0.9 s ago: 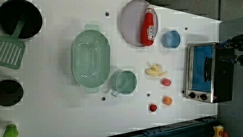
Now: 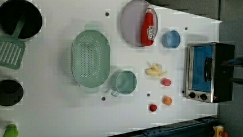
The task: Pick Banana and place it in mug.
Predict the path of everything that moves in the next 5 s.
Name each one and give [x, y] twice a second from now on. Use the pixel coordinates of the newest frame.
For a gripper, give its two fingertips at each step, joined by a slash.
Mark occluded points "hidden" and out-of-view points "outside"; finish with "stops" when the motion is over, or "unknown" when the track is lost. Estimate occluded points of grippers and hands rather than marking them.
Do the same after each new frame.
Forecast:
peeled toy banana: [155, 71] [155, 71] [155, 71] [157, 71] [162, 73] [184, 74] [192, 73] [174, 78] [153, 82] [132, 86] [126, 85]
black robot gripper: [221, 63]/[229, 79] [167, 76]/[177, 88] [157, 67]/[167, 76] [155, 69]/[162, 74] [158, 73]/[162, 75] [180, 73]/[183, 76] [187, 72]/[189, 74] [168, 77]/[171, 79] [147, 80]/[152, 84] [126, 83]/[132, 89] [126, 76]/[137, 88]

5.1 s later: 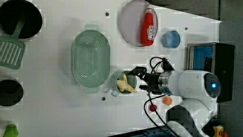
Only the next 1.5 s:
black robot gripper: [127, 74]/[139, 87] [172, 67]/[181, 84] [222, 64]/[227, 83] [233, 71]/[239, 90]

